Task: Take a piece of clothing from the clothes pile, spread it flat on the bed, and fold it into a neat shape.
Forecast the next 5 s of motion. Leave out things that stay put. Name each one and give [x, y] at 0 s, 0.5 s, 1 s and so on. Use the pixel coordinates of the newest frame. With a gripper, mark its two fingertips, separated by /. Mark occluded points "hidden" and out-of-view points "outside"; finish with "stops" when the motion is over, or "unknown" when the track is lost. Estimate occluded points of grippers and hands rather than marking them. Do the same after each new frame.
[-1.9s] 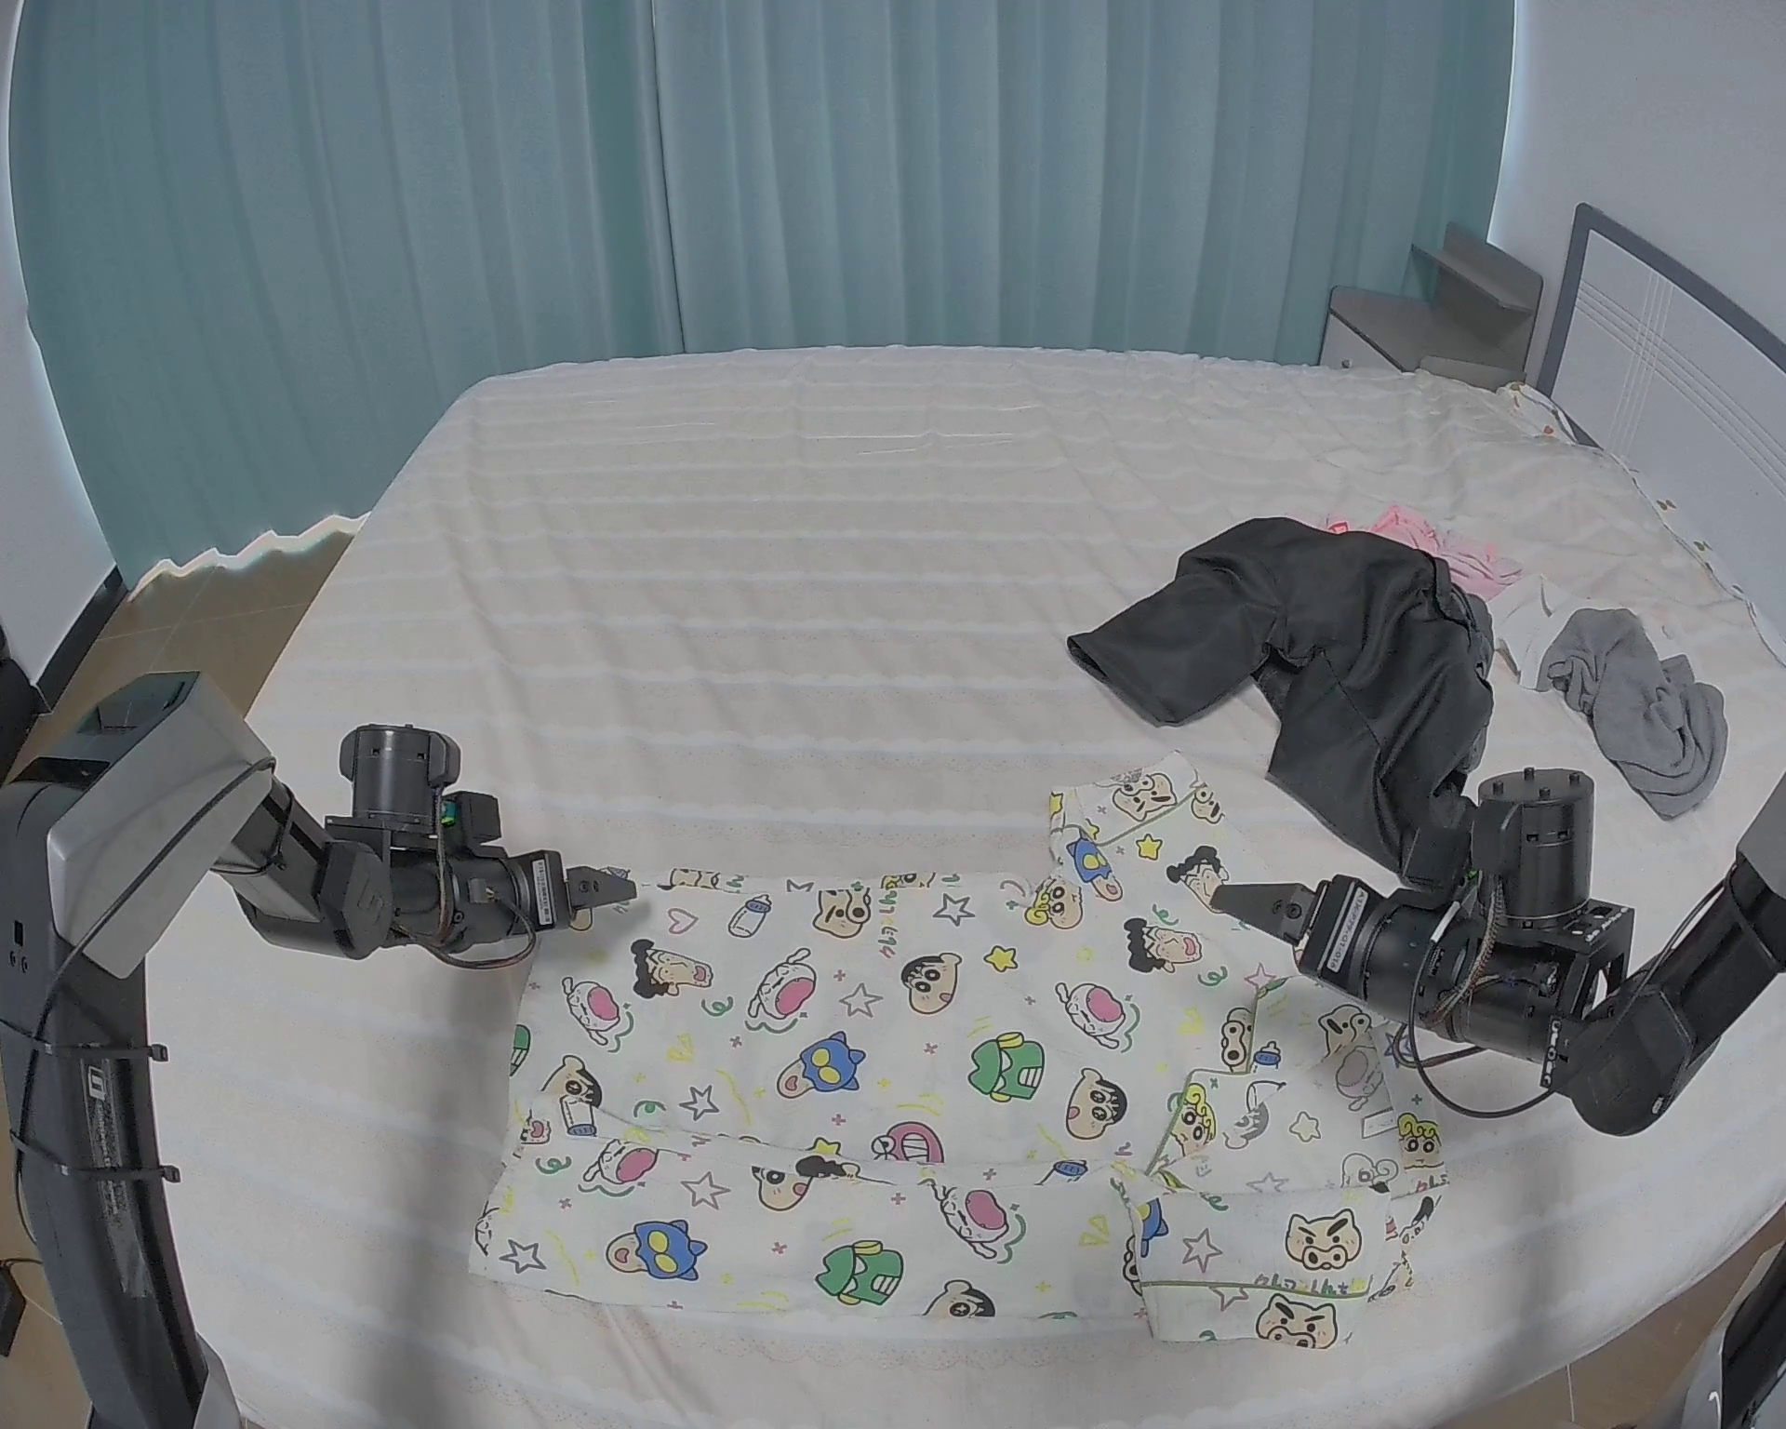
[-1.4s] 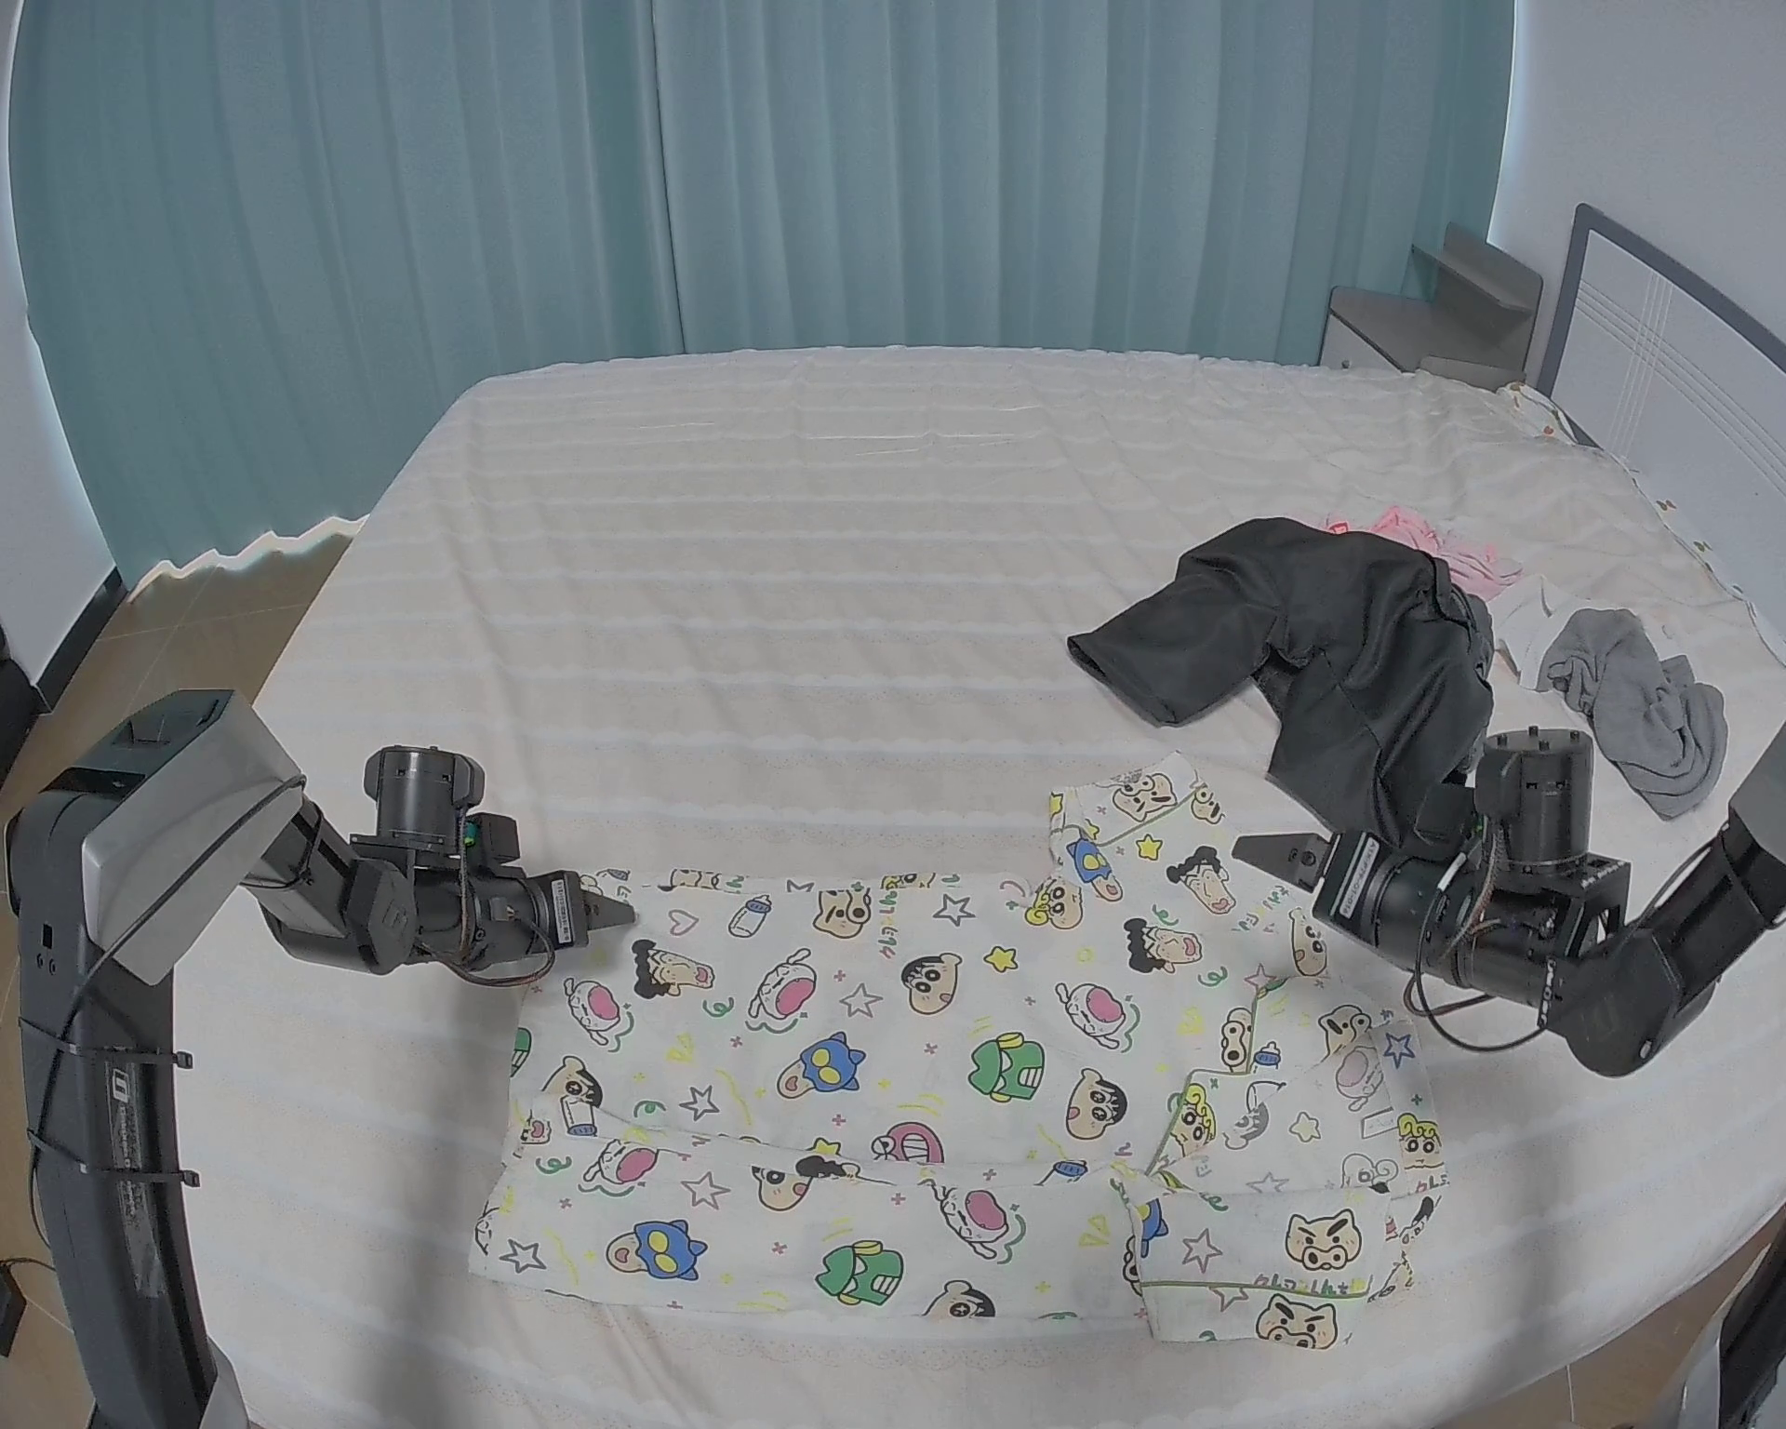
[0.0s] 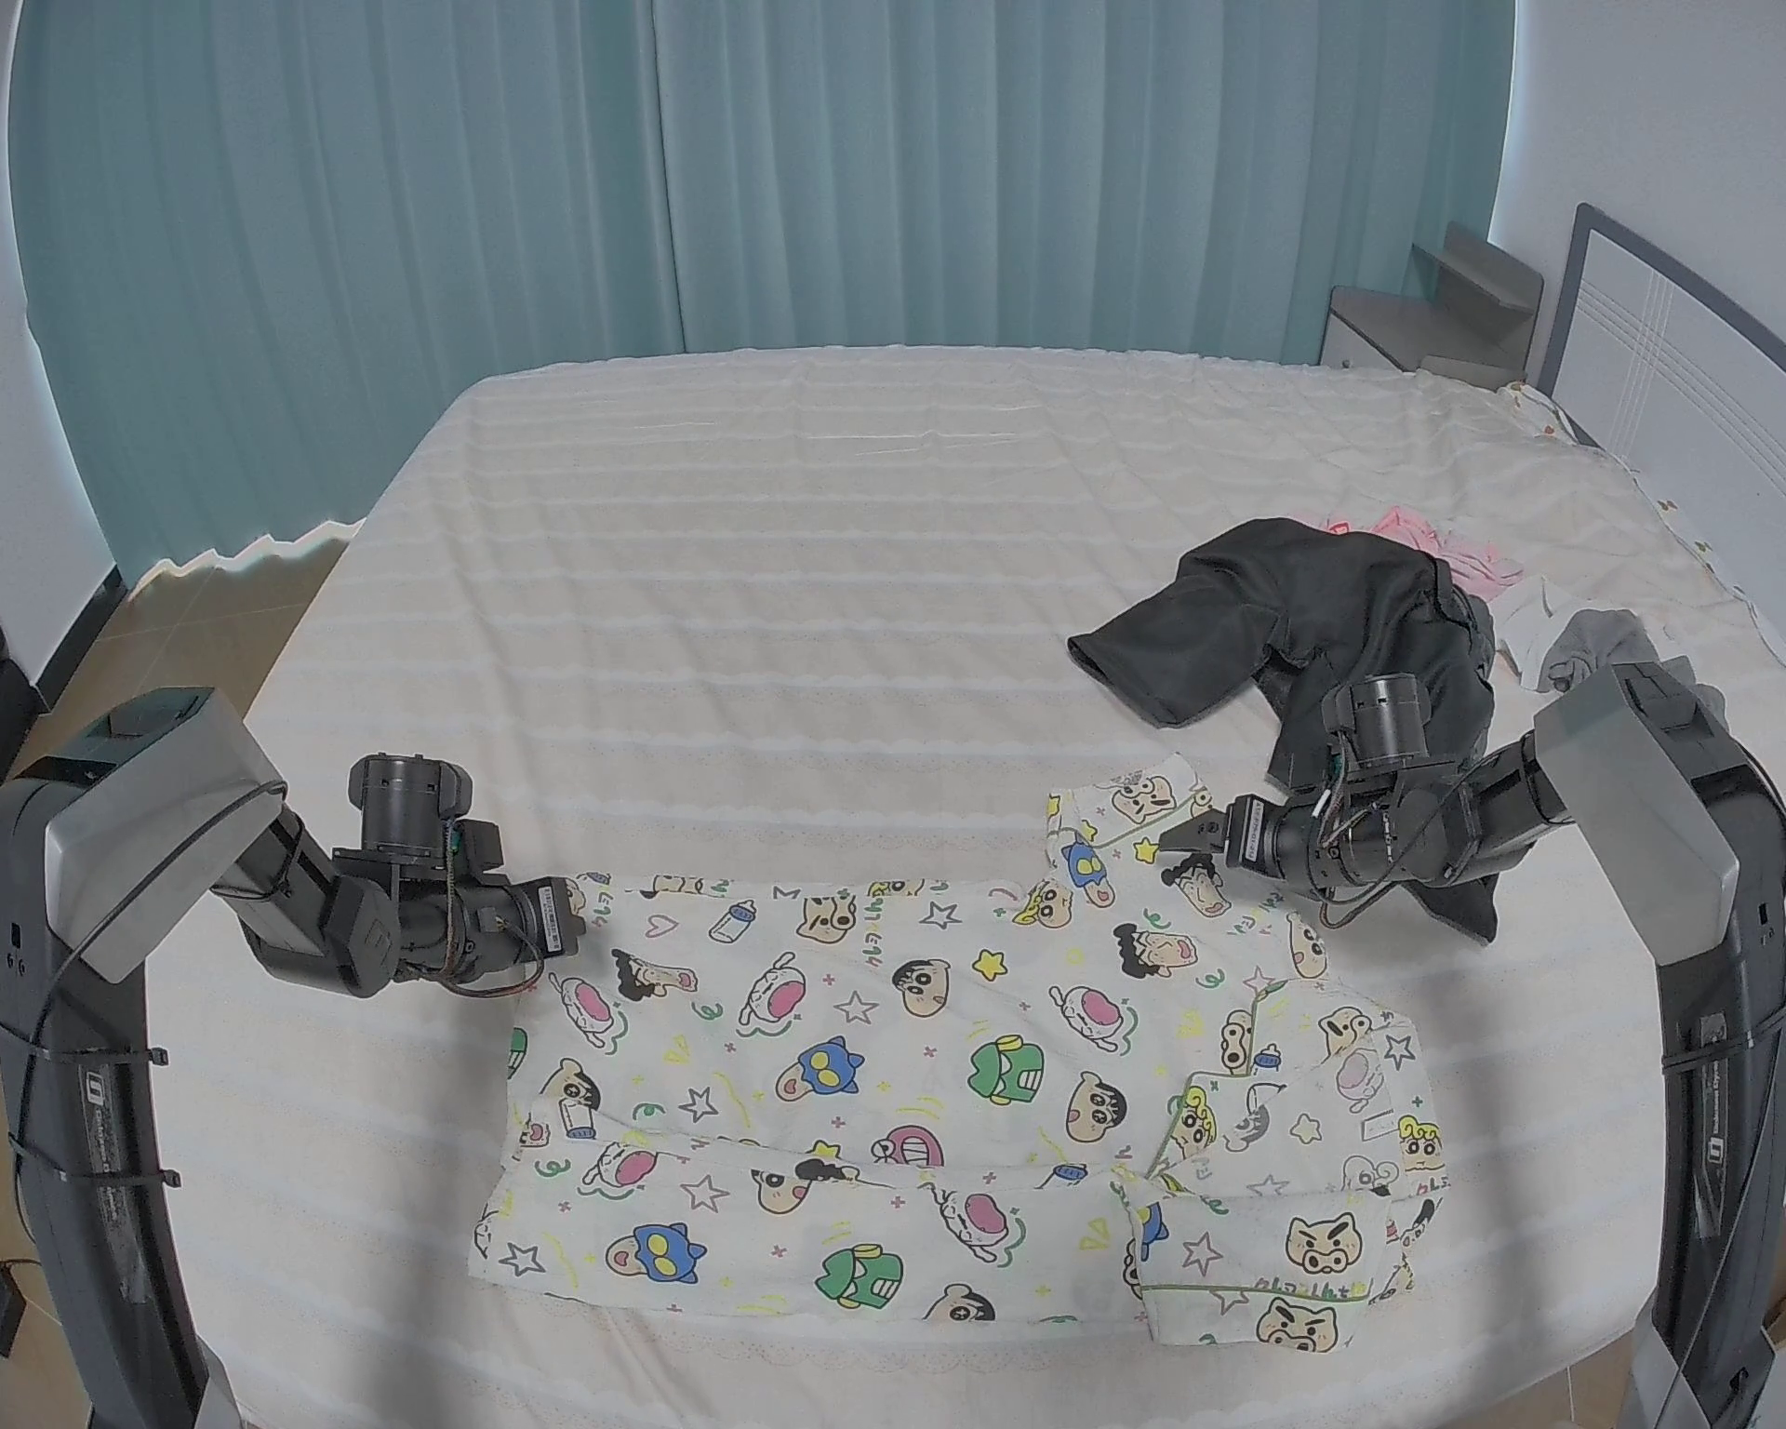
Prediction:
white cartoon-print shirt: [979, 1088] [978, 1088] [977, 1088] [977, 1088] [977, 1091] [979, 1091] [979, 1091] [979, 1091] [977, 1097] [973, 1111] [972, 1134]
robot's left gripper: [568, 919]/[572, 918] [565, 914]/[570, 913] [554, 899]/[559, 898] [540, 888]/[545, 887] [538, 887]/[543, 886] [559, 884]/[564, 882] [568, 902]/[573, 900] [566, 909]/[571, 907] [549, 892]/[554, 891] [535, 911]/[540, 909] [525, 951]/[530, 950]
robot's right gripper: [1159, 833]/[1242, 864] [1196, 849]/[1200, 850] [1225, 833]/[1229, 834] [1229, 833]/[1233, 835] [1239, 848]/[1242, 850] [1215, 840]/[1254, 861] [1140, 839]/[1216, 883] [1189, 858]/[1192, 861] [1210, 841]/[1213, 844] [1238, 871]/[1241, 874] [1263, 943]/[1266, 945]

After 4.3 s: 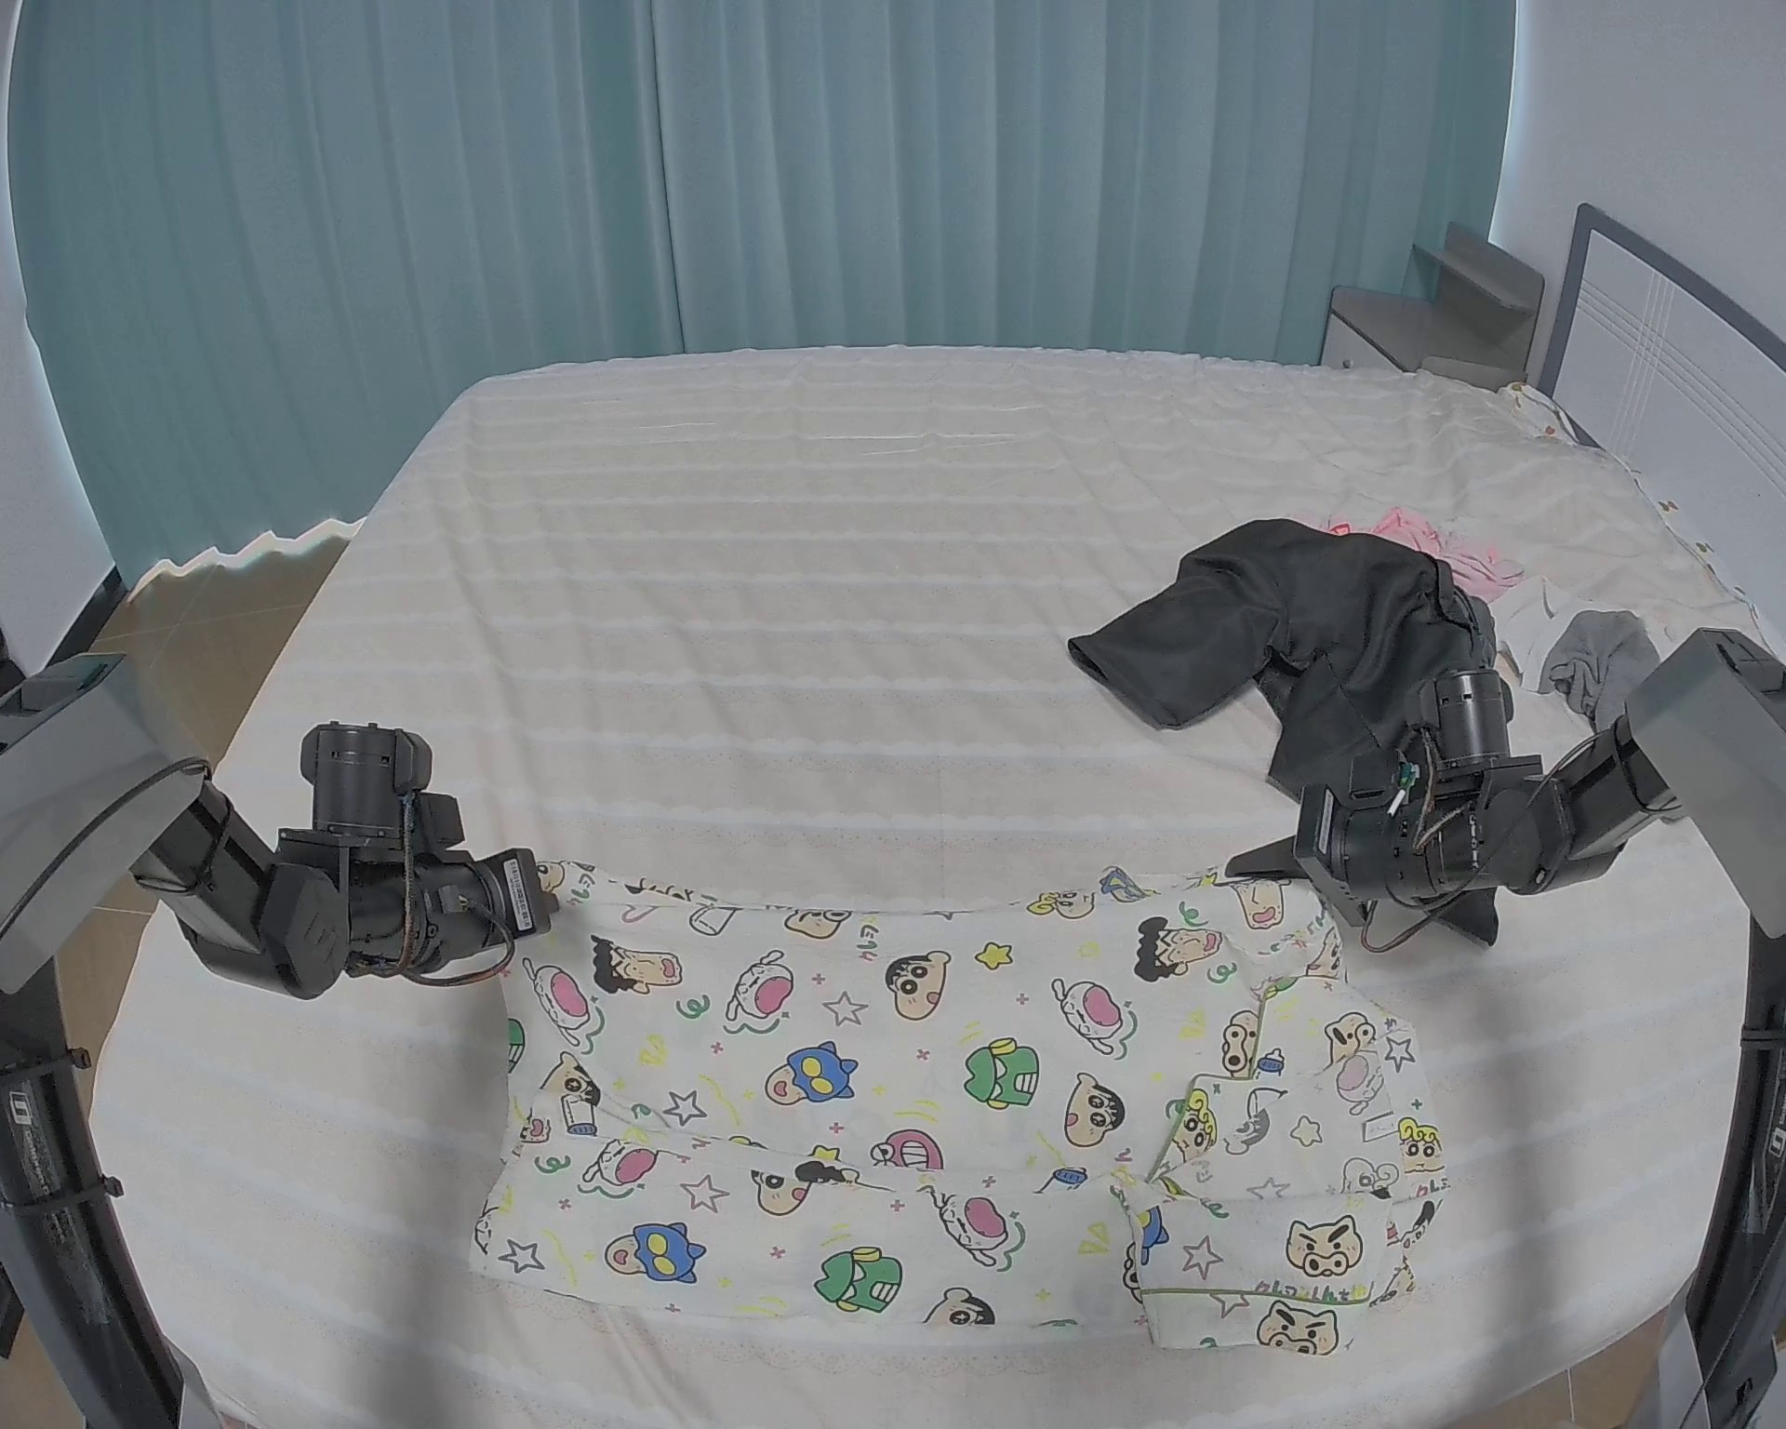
white cartoon-print shirt: [974, 1102] [972, 1123] [976, 1152] [986, 1169] stops
robot's left gripper: [540, 898]/[545, 896] [528, 926]/[533, 924] [527, 993]/[532, 991] [535, 1072]/[540, 1071] [534, 1098]/[539, 1097] [534, 1108]/[543, 1107] [476, 1094]/[575, 1072] [494, 1115]/[561, 1030] [439, 1042]/[520, 980] [577, 1037]/[678, 983] [591, 1137]/[704, 1103]
robot's right gripper: [1227, 856]/[1230, 859] [1253, 913]/[1255, 915] [1275, 982]/[1278, 984] [1300, 1061]/[1302, 1062] [1309, 1114]/[1312, 1114] [1316, 1128]/[1319, 1128] [1297, 1130]/[1363, 1139] [1330, 1105]/[1382, 1123] [1334, 1114]/[1385, 1129] stops

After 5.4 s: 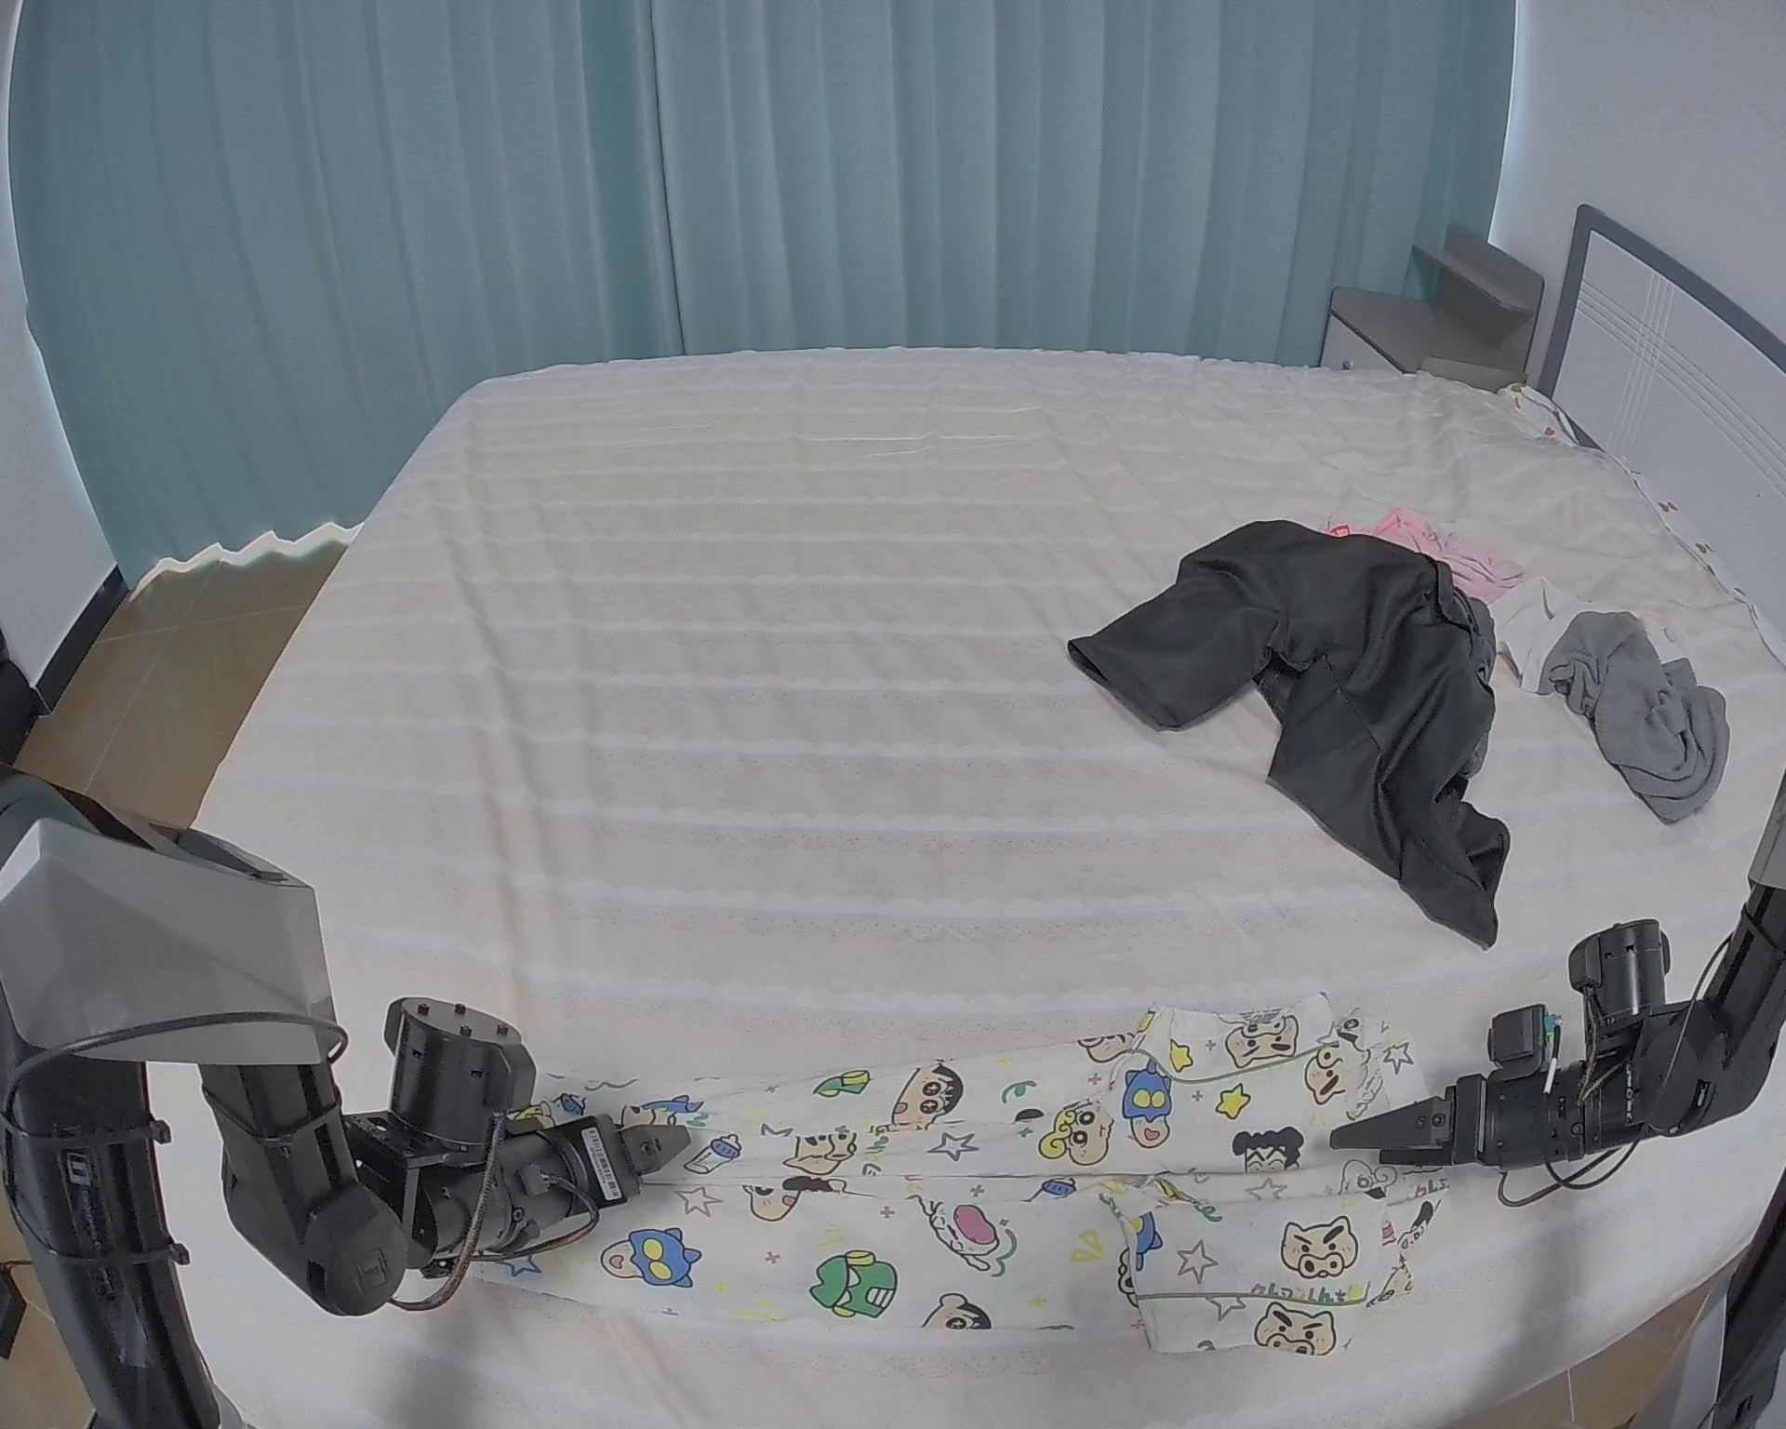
robot's left gripper: [563, 1162]/[676, 1129] [490, 1096]/[590, 1039] [475, 1100]/[521, 1000] [478, 1141]/[519, 1044] [478, 1143]/[520, 1046] [478, 1146]/[520, 1049] [473, 1143]/[517, 1046] [454, 1083]/[505, 977] [482, 1101]/[559, 998] [452, 1025]/[572, 944] [459, 1037]/[593, 998]
robot's right gripper: [1333, 1128]/[1383, 1142] [1347, 1092]/[1396, 1103] [1293, 996]/[1358, 1016] [1250, 1033]/[1325, 1048] [1300, 1068]/[1303, 1068] [1336, 1068]/[1339, 1068] [1308, 1066]/[1374, 1073] [1307, 1024]/[1385, 1028] [1302, 1019]/[1381, 1016] [1298, 1025]/[1378, 1022] [1284, 1037]/[1365, 1027]

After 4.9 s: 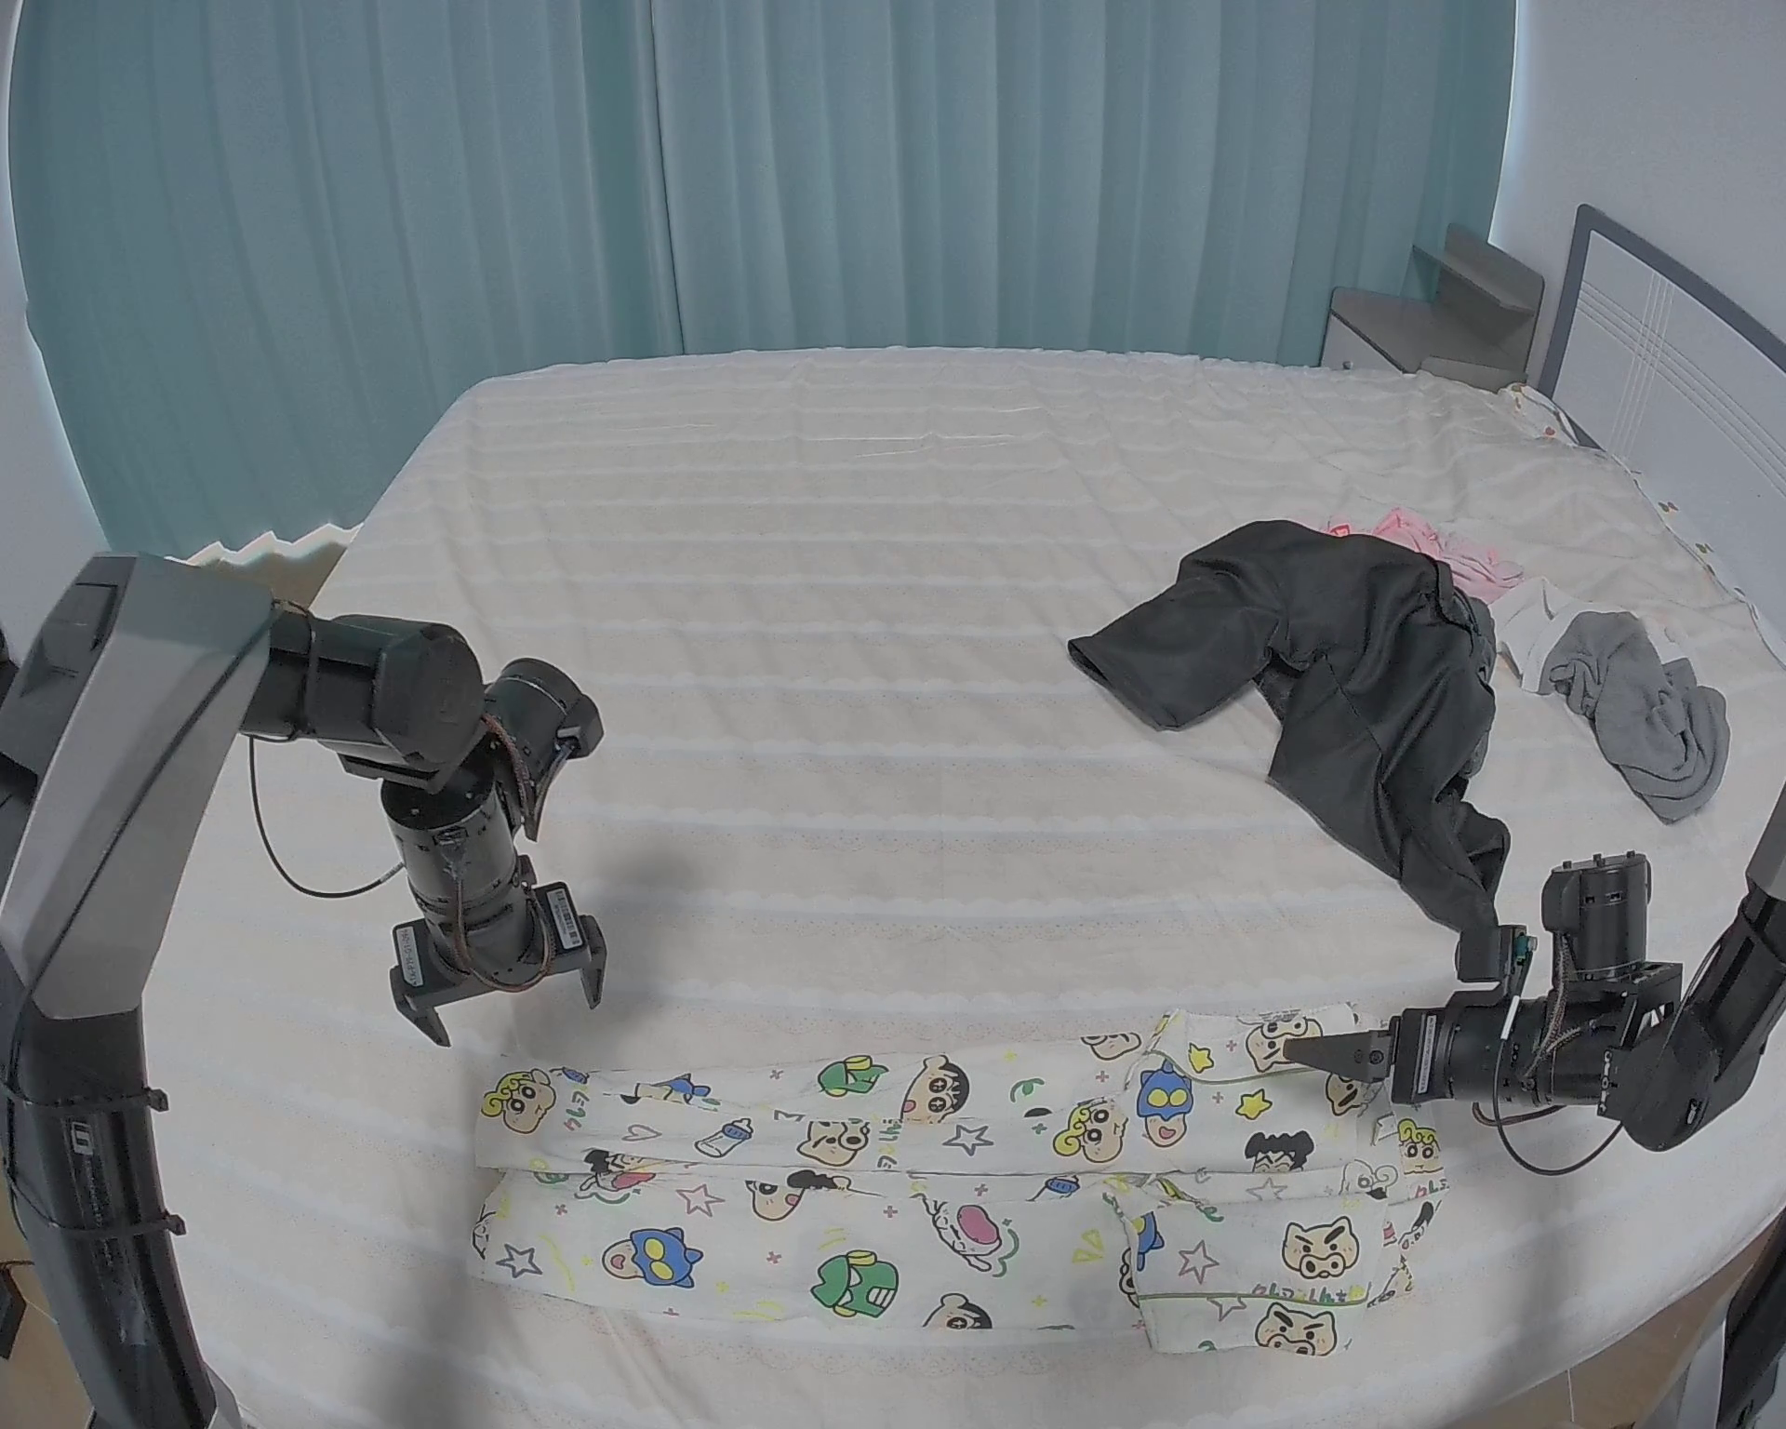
white cartoon-print shirt: [982, 1183] [982, 1183] [982, 1183] [982, 1183] [981, 1183] [976, 1180] [965, 1169] [954, 1158] [948, 1151] [946, 1147] [958, 1160]
robot's left gripper: [445, 1035]/[582, 995] [484, 1061]/[615, 1018] [480, 1081]/[611, 1044] [488, 1092]/[602, 1062] [529, 1087]/[536, 1085] [534, 1020]/[540, 1018] [546, 947]/[552, 944] [542, 890]/[548, 887] [537, 883]/[542, 881] [531, 861]/[537, 859] [520, 931]/[526, 930]

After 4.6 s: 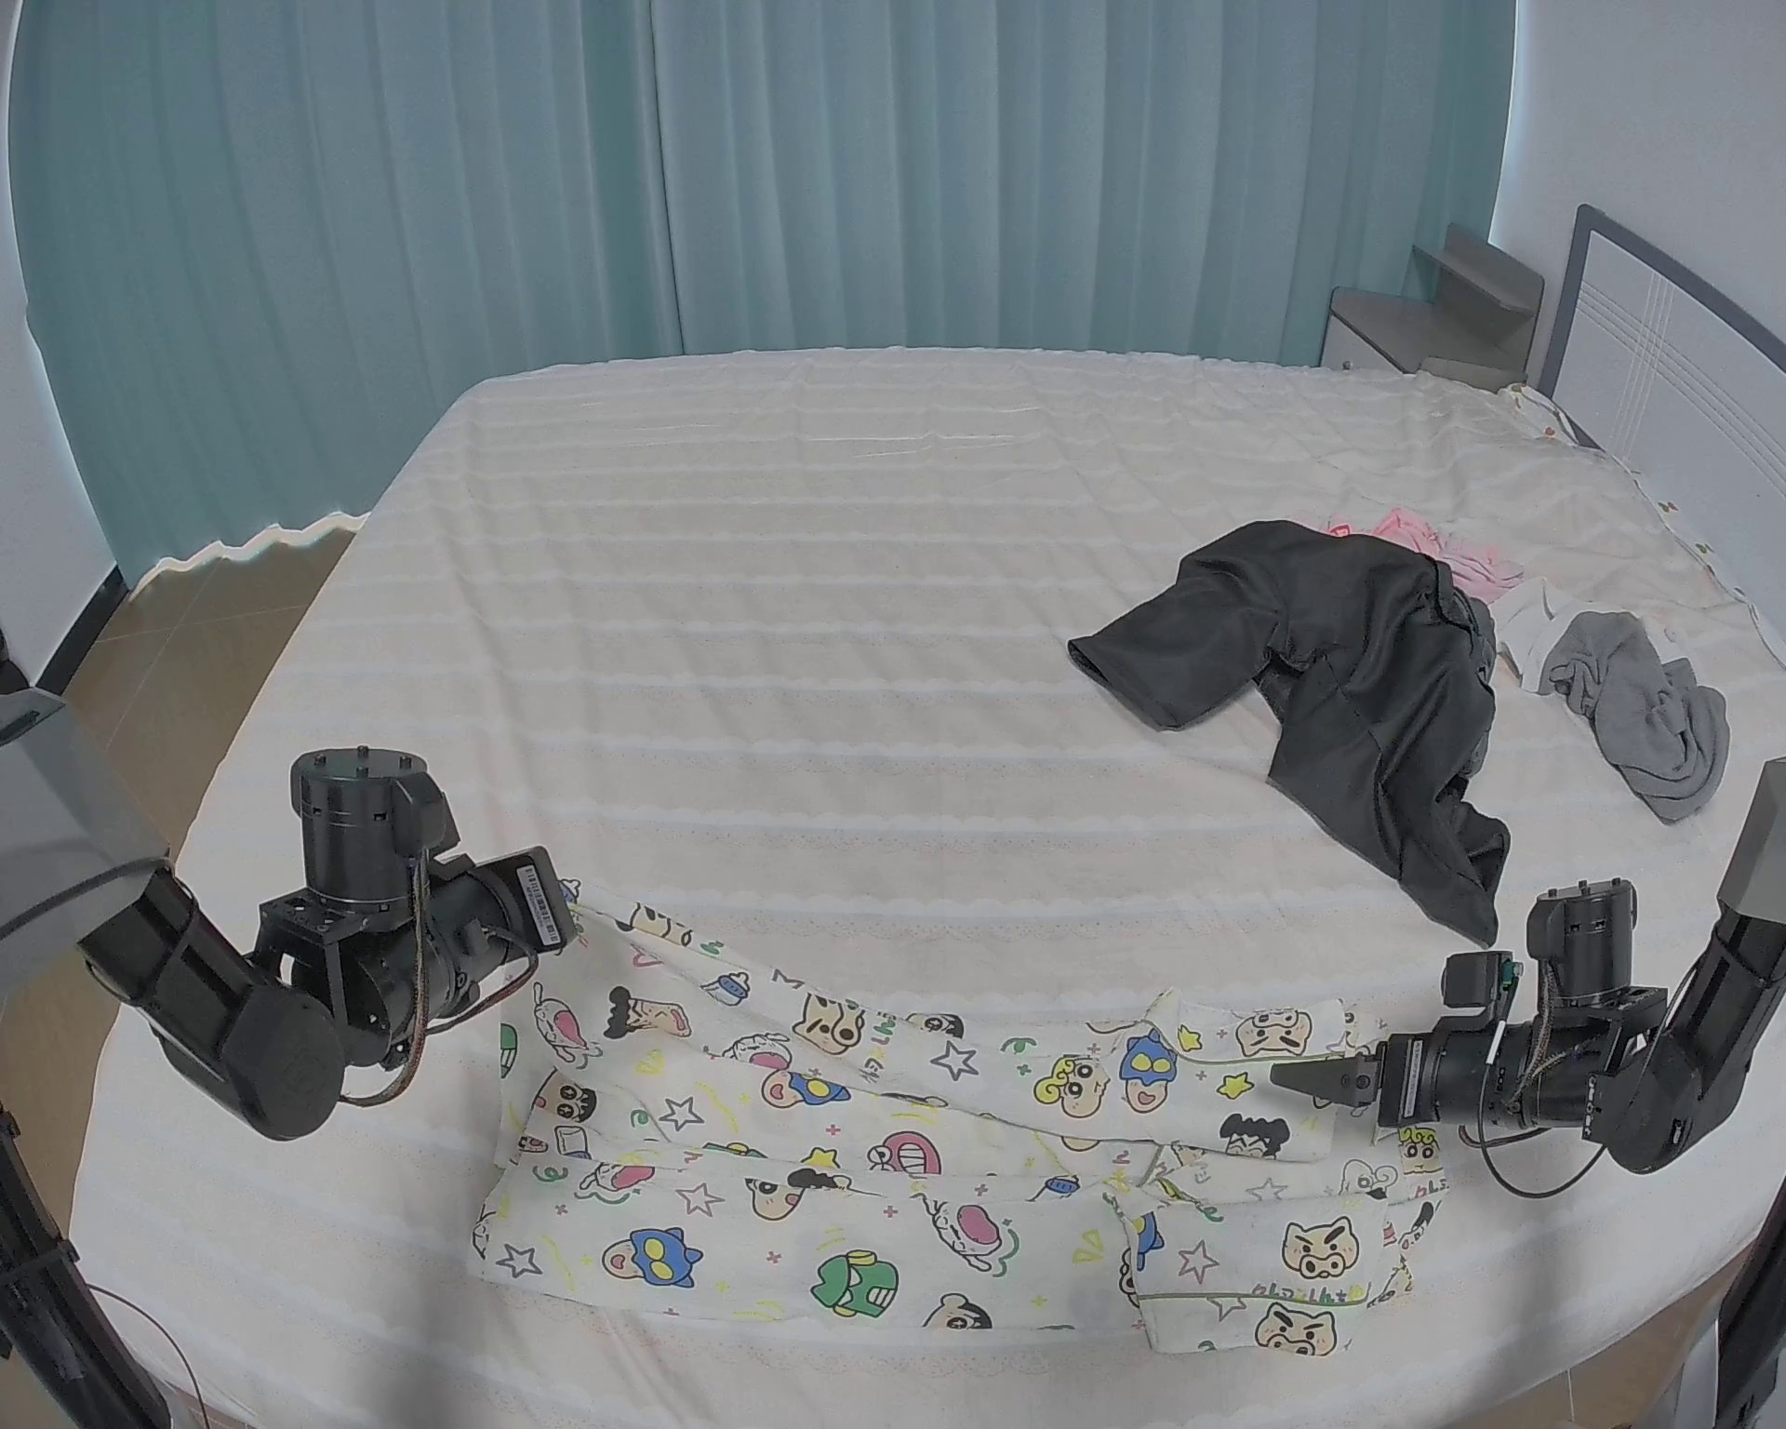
white cartoon-print shirt: [946, 1150] [962, 1162] [974, 1172] stops
robot's left gripper: [530, 869]/[536, 867] [520, 951]/[526, 951] [524, 1062]/[530, 1062] [531, 1110]/[537, 1110] [523, 1157]/[529, 1159] [504, 1150]/[510, 1151] [501, 1149]/[507, 1150] [501, 1124]/[507, 1124] [491, 1123]/[509, 1122] [423, 1110]/[539, 1096] [426, 1070]/[505, 1000]

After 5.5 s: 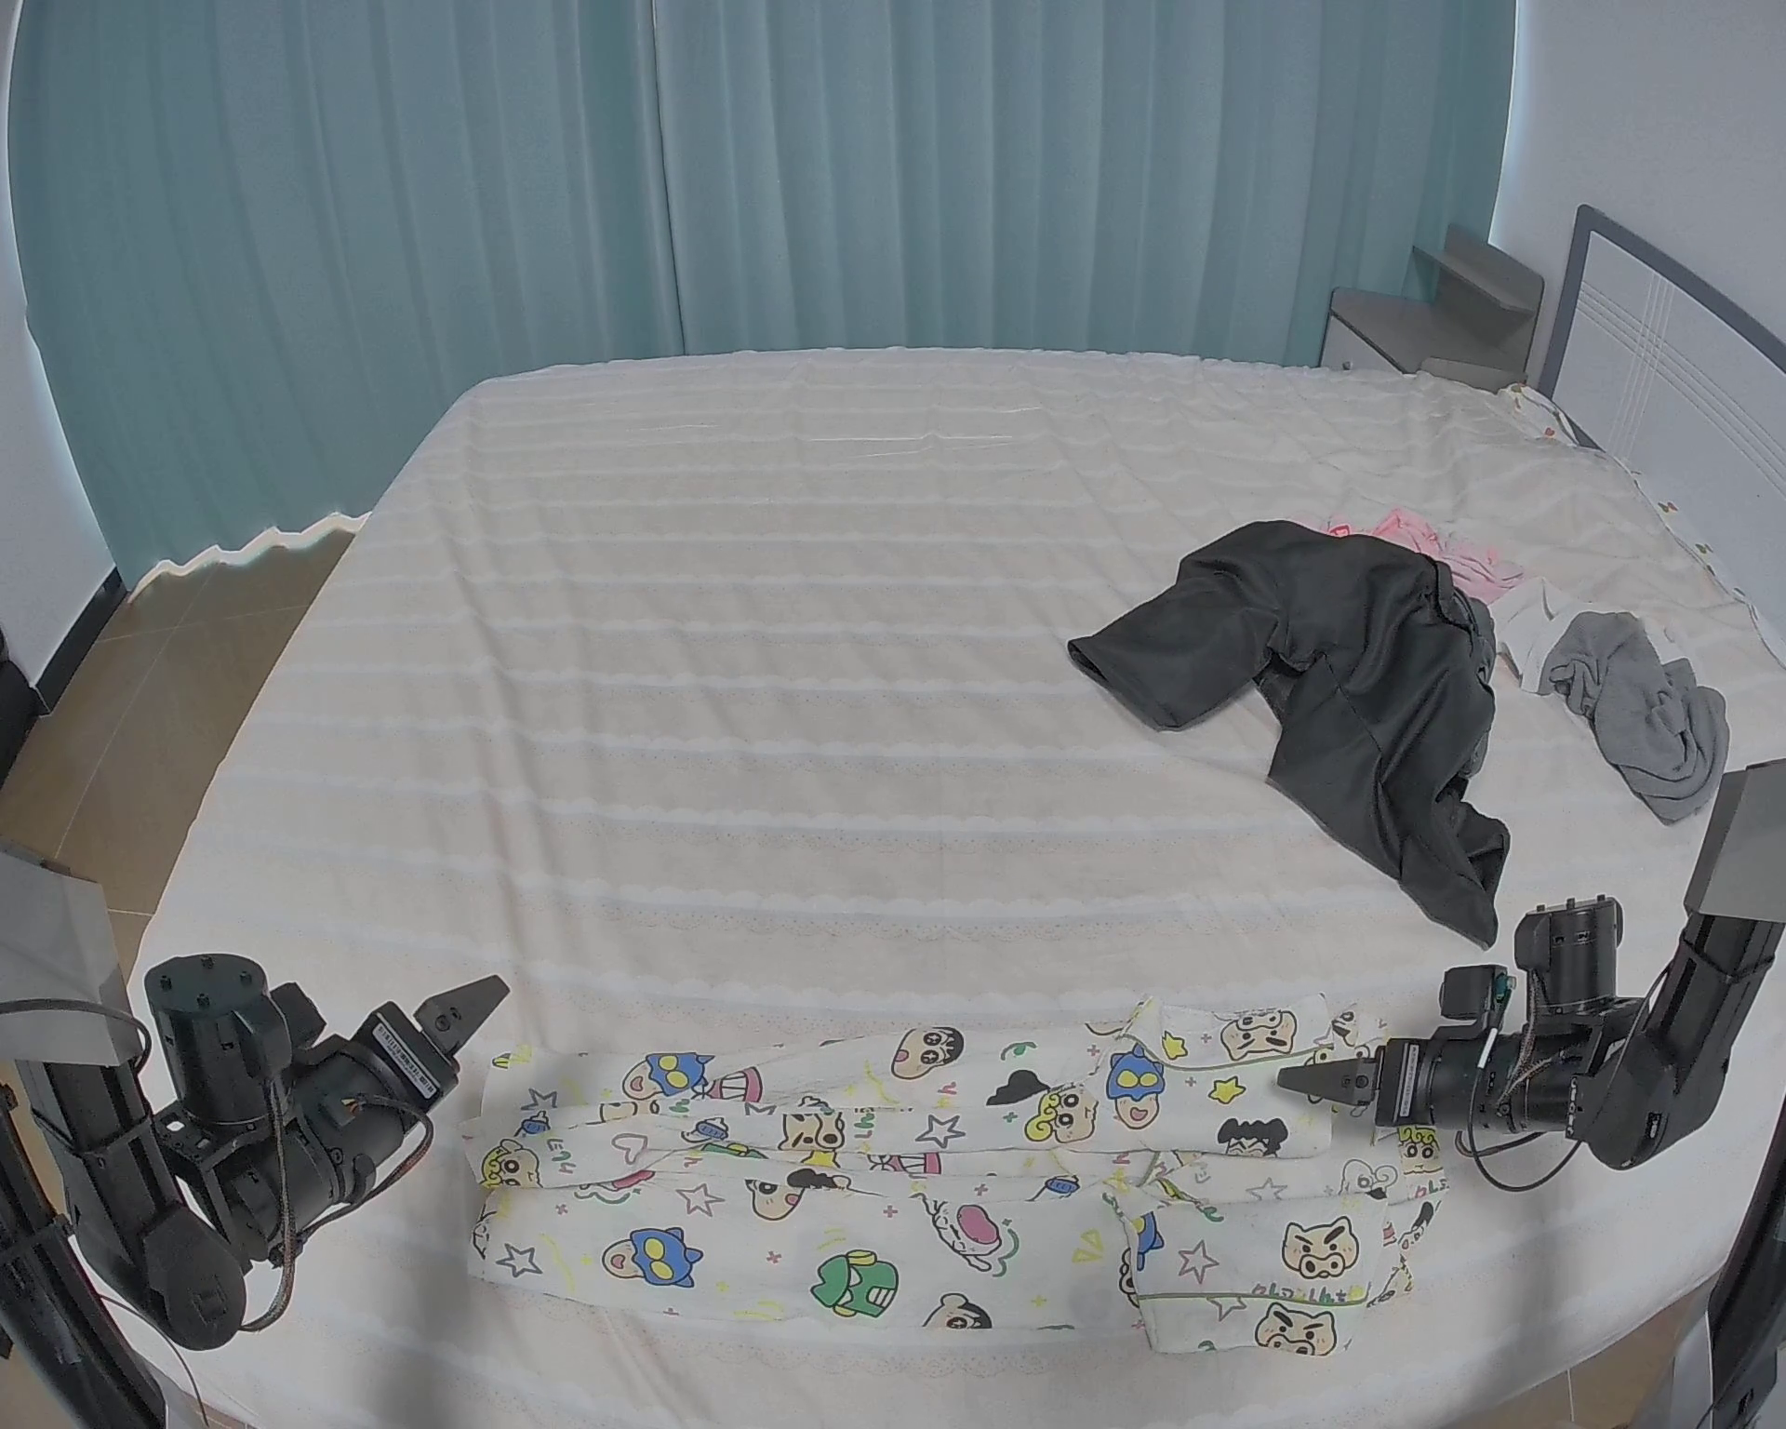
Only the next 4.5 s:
robot's left gripper: [421, 1064]/[492, 984] [424, 1067]/[495, 988] [426, 1073]/[499, 995] [429, 1077]/[501, 999] [430, 1079]/[502, 1001] [432, 1085]/[506, 1008] [436, 1089]/[516, 1020] [443, 1107]/[553, 1096] [482, 1107]/[594, 1100] [498, 1129]/[610, 1139]
robot's right gripper: [1281, 1063]/[1360, 1065] [1267, 1069]/[1337, 1069] [1307, 1074]/[1311, 1075] [1332, 1082]/[1335, 1083] [1355, 1100]/[1358, 1100] [1376, 1113]/[1379, 1113] [1344, 1120]/[1403, 1111] [1360, 1112]/[1429, 1107] [1356, 1121]/[1422, 1112] [1353, 1129]/[1420, 1119]

